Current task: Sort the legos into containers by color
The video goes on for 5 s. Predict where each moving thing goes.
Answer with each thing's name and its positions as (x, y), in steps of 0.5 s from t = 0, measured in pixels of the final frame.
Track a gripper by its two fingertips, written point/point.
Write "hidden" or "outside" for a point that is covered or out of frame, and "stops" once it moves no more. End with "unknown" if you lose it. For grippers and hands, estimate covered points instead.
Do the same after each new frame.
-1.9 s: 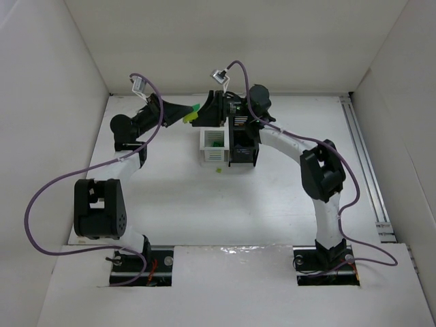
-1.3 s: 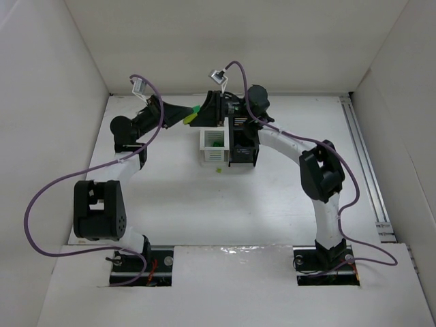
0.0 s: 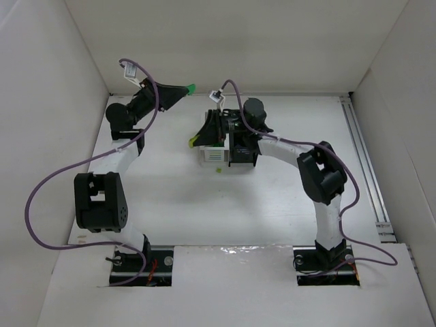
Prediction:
green lego brick: (190, 89) (189, 96) (206, 121) (213, 133) (214, 141) (210, 144) stops
long lime lego brick: (194, 140) (227, 123) (252, 115) (257, 121) (257, 120) (256, 117) hidden hidden hidden hidden hidden
robot's left gripper: (187, 87)/(188, 88) (183, 101)/(187, 102) (203, 118)/(208, 121) (211, 129)/(216, 132) (215, 134)/(221, 138) (194, 113)/(212, 120) (145, 111)/(166, 105) (141, 113)/(161, 105) (146, 115)/(167, 110) (172, 139)/(186, 148) (189, 175)/(189, 179)
robot's right gripper: (193, 143)/(192, 141) (236, 113)/(238, 110) (248, 118)/(253, 114) (254, 123)/(259, 119) (255, 123)/(259, 119) (250, 118)/(256, 114) (205, 121)/(212, 119) (208, 116)/(215, 115) (205, 117)/(218, 115) (220, 104)/(233, 102) (270, 104)/(280, 104)

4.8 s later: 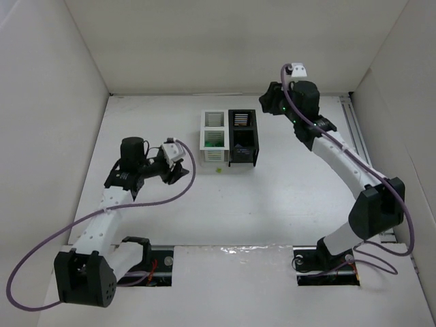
robot's left gripper: (183, 160)/(188, 170) (191, 170)/(190, 173) (215, 169)/(207, 176) (216, 166)/(208, 172) (216, 163)/(208, 169) (227, 180)/(219, 187) (225, 134)/(229, 142) (168, 110)/(175, 111) (147, 115)/(156, 114) (147, 116)/(156, 115) (145, 120)/(155, 119)
robot's right gripper: (259, 98)/(270, 97) (279, 103)/(289, 102) (292, 106)/(303, 105) (299, 108)/(310, 107) (303, 114)/(315, 112) (305, 126)/(316, 124) (256, 164)/(260, 160) (237, 180)/(237, 177) (229, 178)/(226, 171) (224, 179)/(221, 172) (231, 169)/(226, 164)

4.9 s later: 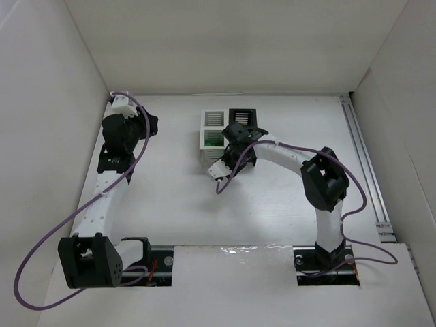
green lego brick: (209, 143) (208, 142) (206, 142) (206, 142) (206, 142) hidden hidden (208, 134) stops
black slotted container: (243, 136) (242, 136) (241, 136) (241, 136) (241, 136) (242, 136) (243, 136) (243, 135) (243, 135) (243, 132) (244, 126)
robot's left gripper: (146, 118)/(155, 117) (145, 125)/(154, 123) (145, 131)/(154, 129) (145, 133)/(155, 131) (149, 135)/(158, 132) (150, 133)/(160, 130) (151, 132)/(161, 130) (152, 132)/(161, 129) (155, 132)/(164, 130) stops
robot's right gripper: (230, 170)/(226, 165) (230, 169)/(224, 165) (229, 182)/(223, 179) (221, 175)/(216, 171) (211, 173)/(210, 167) (209, 169)/(209, 164) (212, 158)/(212, 153) (229, 167)/(227, 161) (241, 176)/(240, 172) (238, 166)/(237, 161) (237, 160)/(236, 154)

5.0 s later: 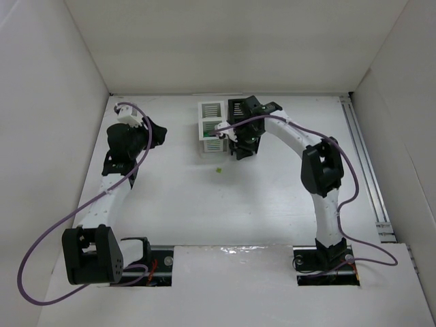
robot's right gripper: (237, 159)/(236, 154) (232, 174)/(228, 165) (225, 174)/(220, 167) (224, 174)/(219, 167) (223, 172)/(217, 166) (221, 173)/(215, 168) (221, 171)/(217, 168) (223, 172)/(222, 171) (226, 177)/(224, 176) (231, 181)/(219, 172) (228, 178)/(218, 170)

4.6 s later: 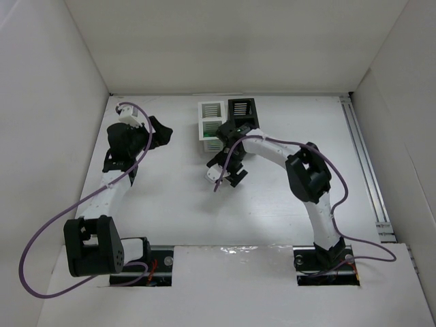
robot's left gripper: (151, 134)/(171, 129) (151, 133)/(171, 129) (151, 133)/(171, 129) (151, 133)/(171, 129) (150, 133)/(171, 129) (148, 120)/(170, 117) (149, 110)/(170, 106) (150, 113)/(171, 109) (150, 113)/(171, 108) (151, 113)/(172, 108) (167, 109)/(191, 110)
robot's right gripper: (233, 182)/(218, 171) (226, 176)/(217, 169) (224, 180)/(215, 175) (223, 179)/(217, 176) (222, 181)/(220, 180) (213, 148)/(212, 145) (199, 98)/(201, 97) (202, 99)/(204, 98) (205, 104)/(207, 103) (203, 108)/(211, 105) (261, 80)/(272, 78)

